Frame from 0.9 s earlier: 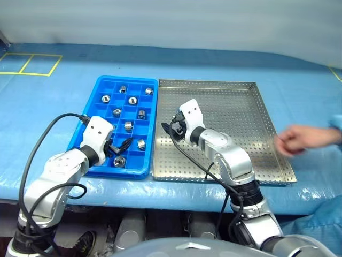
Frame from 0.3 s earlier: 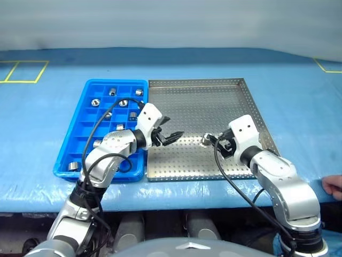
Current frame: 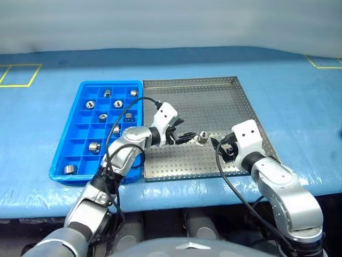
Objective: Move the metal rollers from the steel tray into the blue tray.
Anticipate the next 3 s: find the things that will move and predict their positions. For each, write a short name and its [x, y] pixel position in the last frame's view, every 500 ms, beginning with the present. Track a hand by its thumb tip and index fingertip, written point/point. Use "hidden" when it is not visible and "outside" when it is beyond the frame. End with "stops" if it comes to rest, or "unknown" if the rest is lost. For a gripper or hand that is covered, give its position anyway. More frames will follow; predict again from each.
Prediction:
metal roller: [203, 137] [198, 135] [192, 131] [165, 124] [114, 118] [91, 120] [95, 126]
left robot hand: [184, 120]/[196, 134] [190, 126]/[200, 137] [189, 127]/[199, 134] [162, 120]/[172, 127] [110, 115]/[120, 120] [87, 116]/[98, 119] [87, 116]/[102, 112]
right robot hand: [223, 137]/[211, 138] [214, 139]/[203, 140] [210, 139]/[200, 140] [202, 140]/[191, 141] [182, 136]/[170, 146] [173, 131]/[160, 146] [175, 130]/[161, 144]

